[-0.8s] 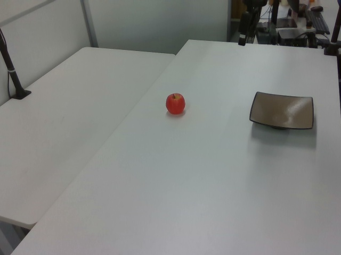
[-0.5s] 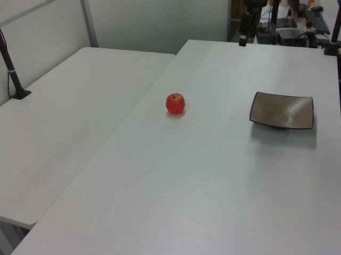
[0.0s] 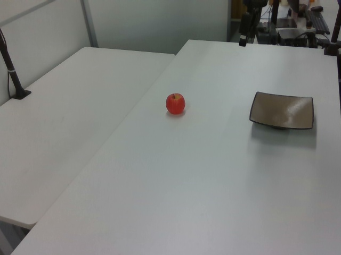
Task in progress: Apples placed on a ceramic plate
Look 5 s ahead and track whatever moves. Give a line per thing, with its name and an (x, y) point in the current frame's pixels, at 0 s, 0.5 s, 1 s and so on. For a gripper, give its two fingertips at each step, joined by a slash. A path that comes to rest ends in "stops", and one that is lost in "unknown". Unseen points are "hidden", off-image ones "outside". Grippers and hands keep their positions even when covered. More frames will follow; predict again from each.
red apple: (175, 104) (175, 104) (175, 104) (175, 104) (175, 104) (175, 104) (175, 104) (175, 104) (175, 104) (174, 103) (173, 77)
gripper: (250, 38)/(242, 46) (249, 36)/(241, 43) (238, 30)/(229, 37) (218, 27)/(208, 33) (199, 41)/(188, 49) (185, 63)/(175, 72) (178, 79)/(169, 89) (176, 91)/(168, 102) (176, 97)/(169, 108) (174, 97)/(168, 107) (171, 71)/(165, 80)

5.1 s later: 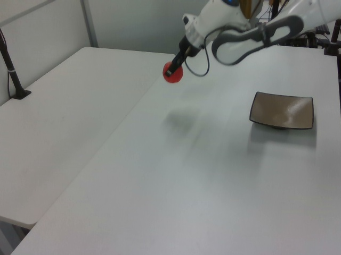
red apple: (173, 72) (195, 48) (228, 47) (266, 62) (275, 89) (276, 107) (281, 110) stops
gripper: (173, 66)/(167, 75) (195, 43)/(188, 50) (229, 40)/(224, 47) (262, 58)/(264, 65) (270, 86)/(273, 94) (271, 103)/(273, 112) (272, 104)/(274, 114) (276, 103)/(278, 115) (269, 70)/(269, 80) (263, 34)/(258, 41) (267, 34)/(260, 41)

